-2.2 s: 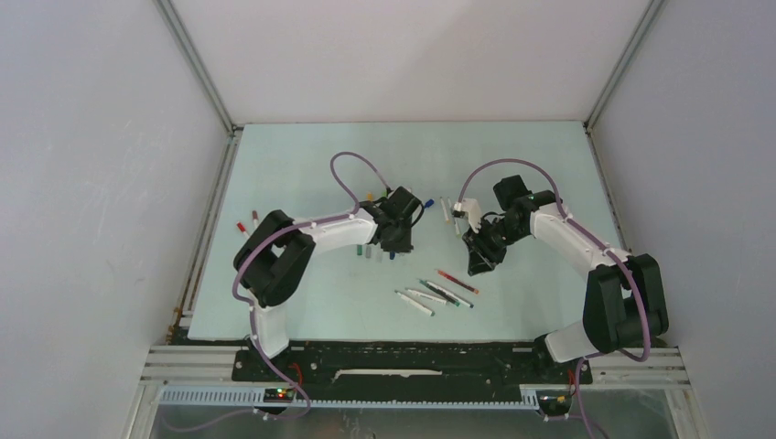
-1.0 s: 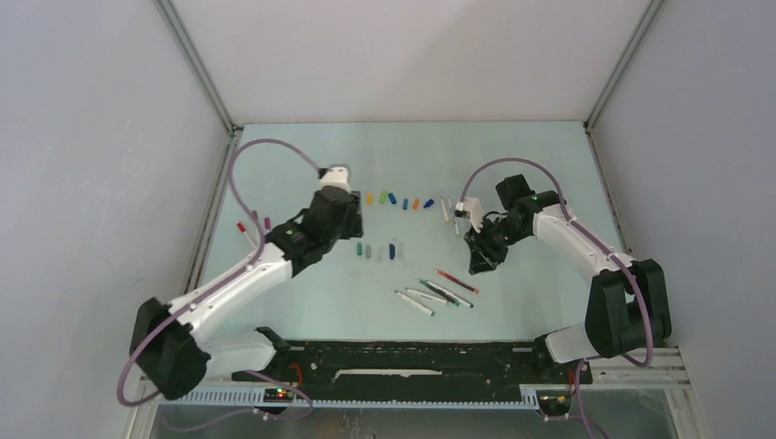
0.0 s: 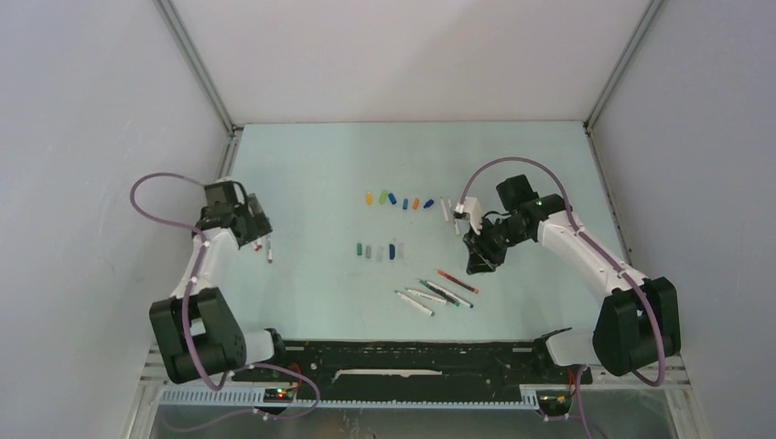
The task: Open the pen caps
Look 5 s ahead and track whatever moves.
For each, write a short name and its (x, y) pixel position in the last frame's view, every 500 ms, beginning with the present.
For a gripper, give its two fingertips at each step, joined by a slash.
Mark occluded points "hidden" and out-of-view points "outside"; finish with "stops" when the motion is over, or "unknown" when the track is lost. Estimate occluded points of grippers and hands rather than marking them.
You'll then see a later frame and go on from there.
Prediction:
white marker body with red tip: (249, 239) (249, 239) (249, 239) (249, 239) (249, 239) (274, 234) (311, 227) (348, 221) (404, 218) (443, 222) (452, 224)
red pen cap: hidden hidden hidden hidden hidden hidden hidden (354, 198) (398, 196) (438, 200) (446, 202)
robot's left gripper: (238, 243)/(264, 230) (235, 241)/(248, 232) (238, 238)/(248, 232) (239, 241)/(249, 236) (243, 245)/(252, 239) (249, 242)/(249, 242) (245, 225)/(245, 225) (330, 220)/(330, 220) (414, 221)/(414, 221) (446, 220)/(446, 220) (453, 226)/(453, 226)
robot's right gripper: (467, 271)/(470, 264) (467, 272)/(469, 264) (466, 272)/(468, 265) (466, 273)/(468, 265) (466, 273)/(468, 265) (466, 273)/(468, 265) (465, 273)/(467, 265) (447, 278)/(447, 269) (445, 254)/(444, 248) (448, 242)/(449, 234) (448, 240)/(448, 236)

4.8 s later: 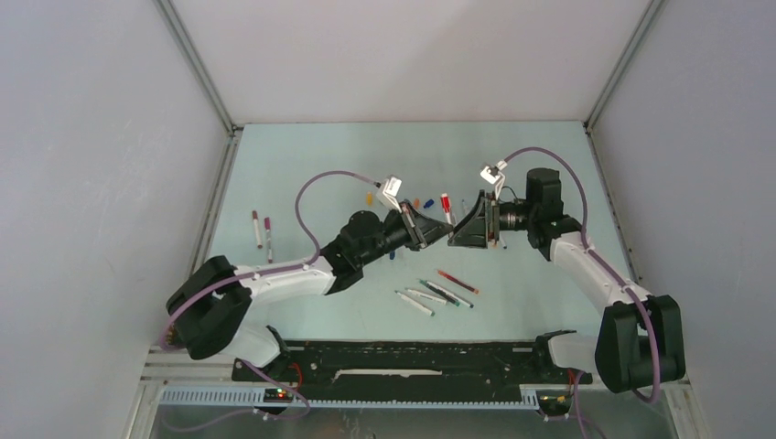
white marker body with red tip: (451, 224) (452, 224) (453, 227) (454, 232) (455, 234) (456, 235) (462, 244) (455, 239) (450, 248) (447, 255) (465, 256)
red pen cap: (445, 203) (447, 202) (446, 206) (448, 211) (449, 213) (450, 213) (457, 221) (449, 219) (397, 170) (348, 127) (371, 201)
robot's left gripper: (452, 227)/(452, 227) (455, 226)/(455, 226) (440, 216)/(454, 218) (439, 215)/(452, 218) (450, 212)/(456, 213) (454, 214)/(455, 214) (463, 221)/(463, 221) (452, 215)/(453, 216) (437, 208)/(438, 208) (353, 122)/(353, 122) (373, 200)/(374, 200)
robot's right gripper: (448, 241)/(449, 234) (448, 238)/(448, 237) (449, 244)/(449, 244) (450, 251)/(450, 251) (450, 251)/(450, 251) (451, 251)/(450, 249) (454, 248)/(452, 244) (447, 243)/(447, 243) (437, 236)/(437, 236) (438, 257)/(438, 257) (459, 257)/(459, 257)

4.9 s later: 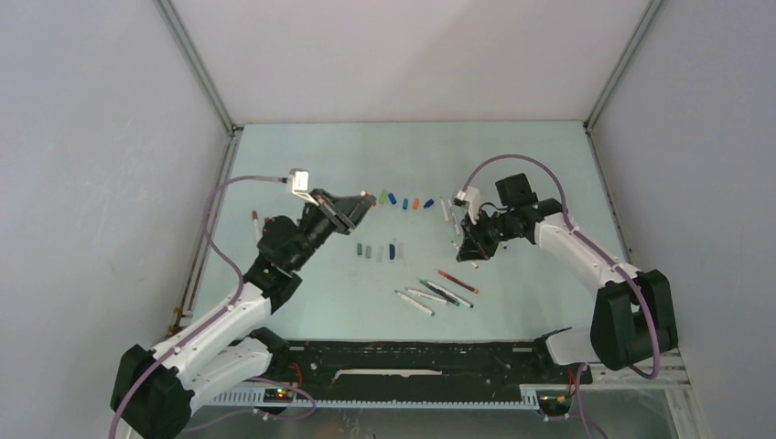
white marker body with red tip: (464, 255) (468, 266) (468, 273) stops
red pen cap: (370, 198) (379, 226) (392, 245) (403, 250) (407, 251) stops
robot's left gripper: (372, 195)/(373, 195) (382, 230)/(383, 230) (395, 244)/(396, 244) (404, 251)/(405, 251) (409, 245)/(410, 245) (412, 250)/(413, 250) (412, 251)/(416, 251) (410, 241)/(418, 241) (339, 218)/(358, 217) (266, 227)/(288, 216) (244, 222)/(260, 212)
robot's right gripper: (458, 257)/(458, 257) (465, 272)/(465, 272) (466, 274)/(467, 272) (465, 274)/(468, 270) (467, 266)/(471, 261) stops

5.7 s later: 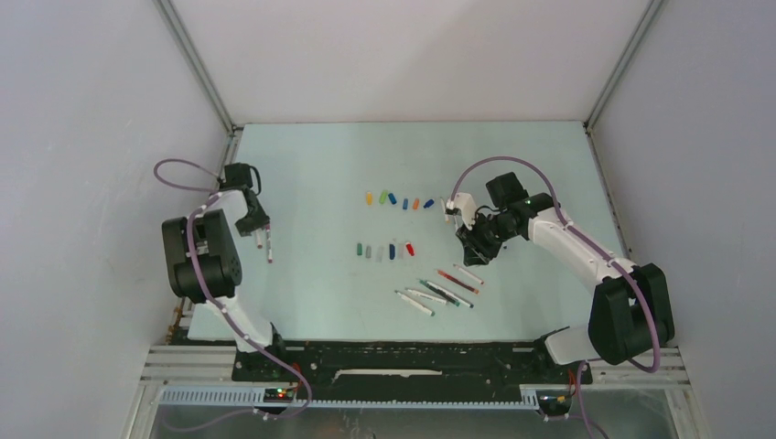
white marker body with brown tip: (257, 233) (257, 233) (257, 233) (257, 233) (258, 233) (259, 233) (260, 233) (261, 231) (270, 221) (330, 217) (372, 213)
brown pen cap: hidden hidden hidden hidden hidden hidden hidden hidden hidden (341, 190) (366, 187)
robot's left gripper: (251, 233)/(260, 229) (252, 232)/(259, 229) (251, 231)/(258, 228) (251, 232)/(258, 230) (252, 234)/(257, 232) (258, 237)/(261, 236) (260, 237)/(264, 236) (260, 236)/(260, 236) (271, 221)/(271, 221) (333, 219)/(333, 219) (376, 215)/(376, 215)

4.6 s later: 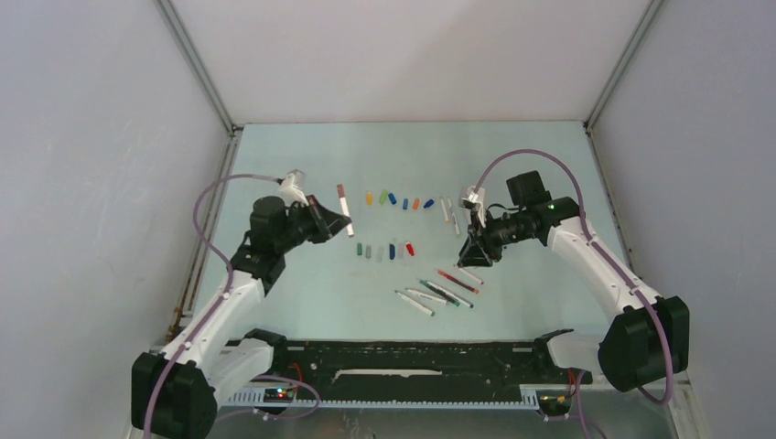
white marker body with brown tip: (347, 216) (383, 212) (406, 221) (430, 228) (453, 235) (459, 238) (464, 243) (466, 248) (466, 253) stops
brown pen cap: (341, 190) (377, 186) (401, 194) (426, 201) (452, 207) (459, 210) (461, 216) (462, 221) (462, 226) stops
robot's left gripper: (349, 219)/(349, 219) (385, 216)/(385, 216) (408, 224)/(408, 224) (436, 234)/(436, 234) (456, 239)/(456, 239) (462, 241)/(462, 241) (458, 239)/(467, 243) (429, 221)/(448, 239) (447, 230)/(462, 240) (460, 227)/(468, 232) (465, 229)/(465, 229)
robot's right gripper: (458, 263)/(459, 256) (458, 260)/(458, 253) (458, 254)/(459, 245) (456, 241)/(456, 234) (454, 234)/(455, 229) (453, 229)/(455, 227) (453, 231)/(453, 231) (456, 251)/(455, 250) stops

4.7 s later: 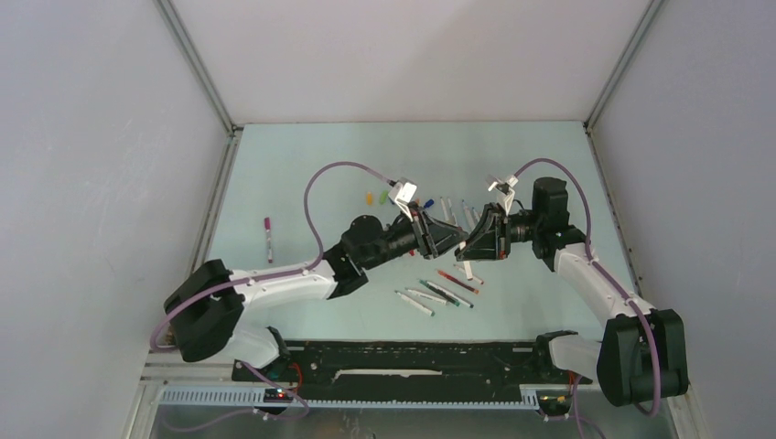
white marker body with brown tip: (466, 258) (457, 251) (450, 269) (468, 261) (481, 263) (487, 267) (487, 268) stops
brown pen cap: (462, 233) (452, 227) (361, 132) (362, 193) (371, 224) (378, 237) (382, 241) (385, 243) (388, 245) (397, 243) (412, 244)
robot's left gripper: (464, 231)/(468, 233) (455, 220)/(455, 220) (361, 126)/(361, 126) (359, 191)/(359, 191) (370, 226)/(370, 226) (380, 237)/(380, 237) (382, 239)/(382, 239) (384, 241)/(384, 241) (388, 242)/(388, 242) (400, 241)/(400, 241) (413, 243)/(413, 243)
robot's right gripper: (455, 255)/(455, 254) (448, 249)/(447, 248) (440, 267)/(440, 266) (459, 258)/(459, 257) (475, 264)/(476, 263) (480, 267)/(481, 266) (481, 269)/(482, 268) (481, 271)/(482, 269) (480, 272)/(483, 269) (480, 267)/(484, 262) (482, 259)/(487, 253)

